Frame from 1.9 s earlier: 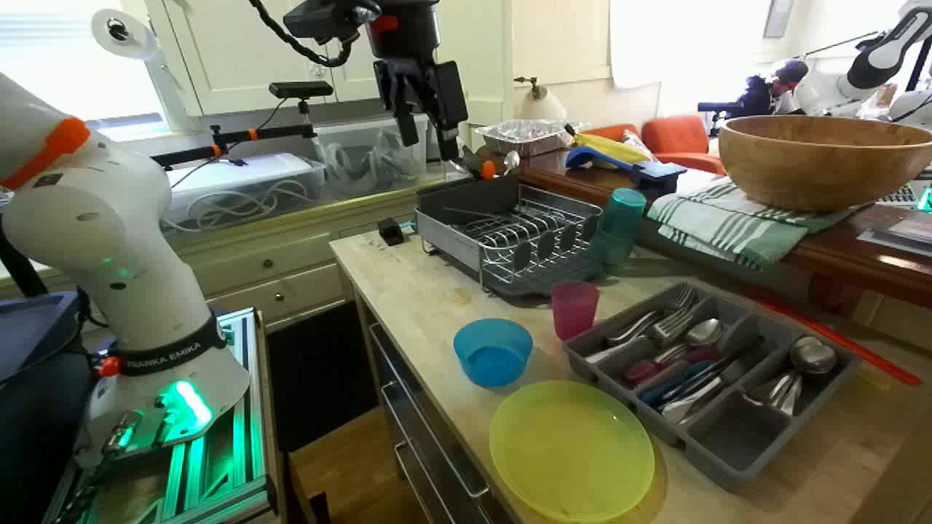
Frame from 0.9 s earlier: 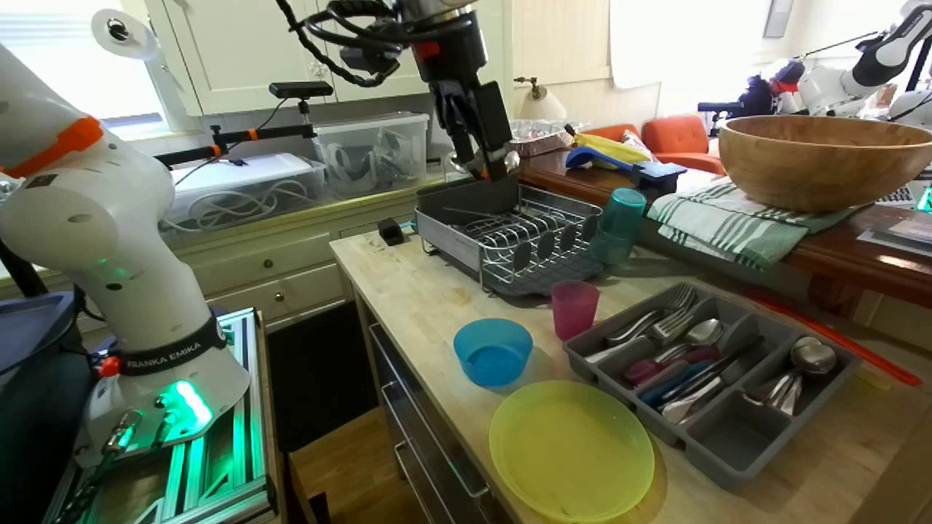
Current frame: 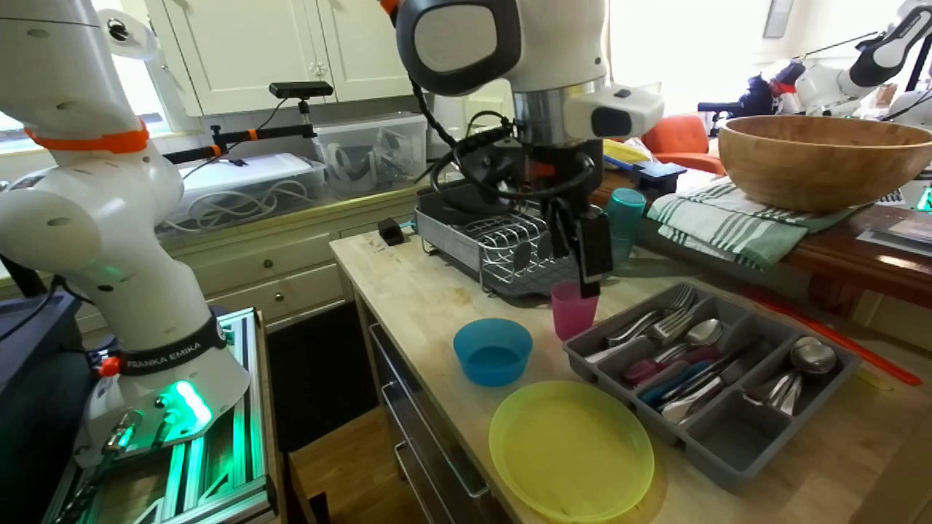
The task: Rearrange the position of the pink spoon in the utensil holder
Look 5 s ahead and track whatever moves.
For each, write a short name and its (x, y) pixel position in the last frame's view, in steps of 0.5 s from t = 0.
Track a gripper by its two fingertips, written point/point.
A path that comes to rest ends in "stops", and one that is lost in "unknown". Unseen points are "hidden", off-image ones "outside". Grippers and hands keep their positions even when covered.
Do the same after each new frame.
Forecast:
gripper: (589, 296)/(561, 260) (624, 338)/(595, 295) (624, 335)/(596, 292) (625, 353)/(599, 311) (639, 367)/(616, 324) (654, 383)/(638, 336) (658, 390)/(649, 342) (648, 383)/(649, 337) (644, 380)/(649, 337) (643, 388)/(651, 347) (641, 400)/(648, 361)

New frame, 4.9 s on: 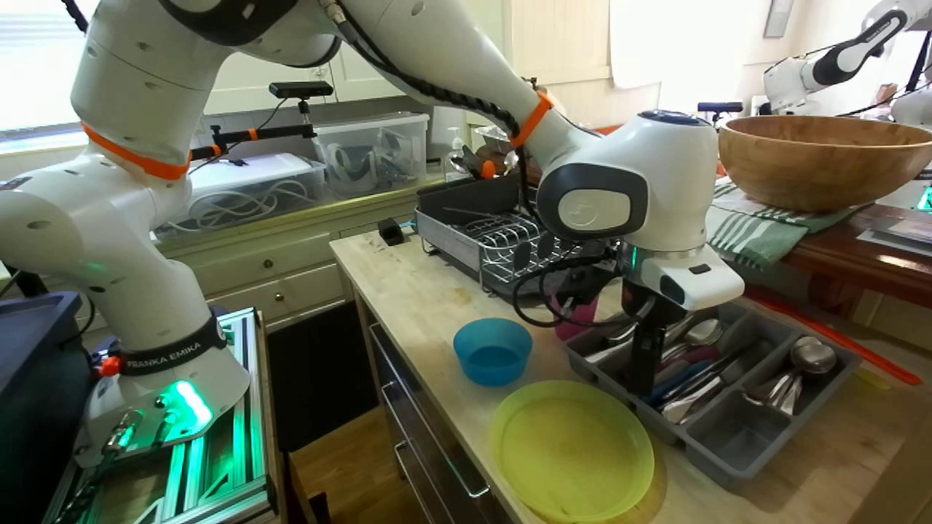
pink plastic spoon: (671, 364) (671, 364) (672, 363) (673, 363) (682, 360) (693, 357) (702, 345) (711, 325) (716, 314) (721, 311) (738, 310)
gripper: (641, 400)/(648, 361) (641, 399)/(647, 357) (635, 397)/(641, 365) (630, 400)/(639, 367) (634, 379)/(636, 368) (634, 373)/(634, 370) (640, 366)/(640, 363) (650, 344)/(650, 341) (649, 329)/(650, 326) (652, 318)/(654, 315) (669, 309)/(673, 306)

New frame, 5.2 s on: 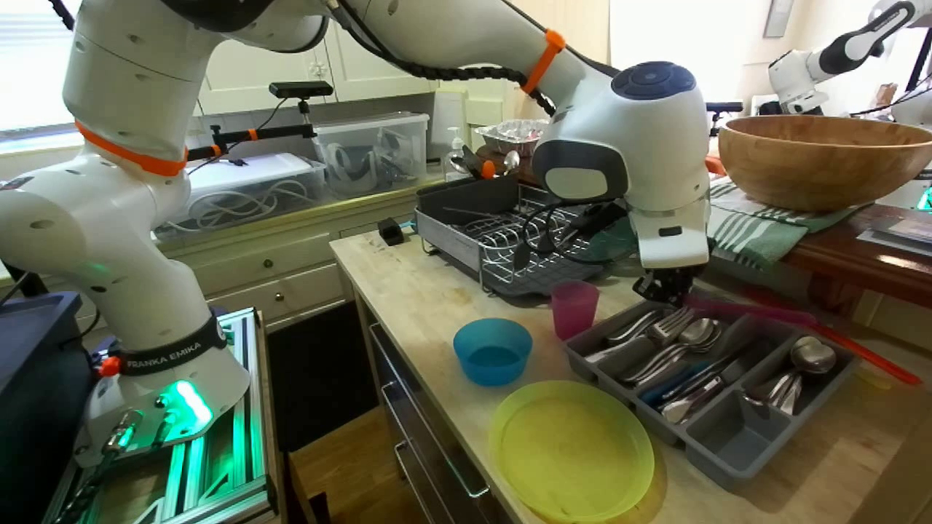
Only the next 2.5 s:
pink plastic spoon: (747, 310) (756, 309) (751, 319) (730, 327) (704, 331) (690, 333)
gripper: (676, 306)/(679, 303) (676, 305)/(680, 302) (697, 310)/(701, 307) (678, 317)/(683, 315) stops

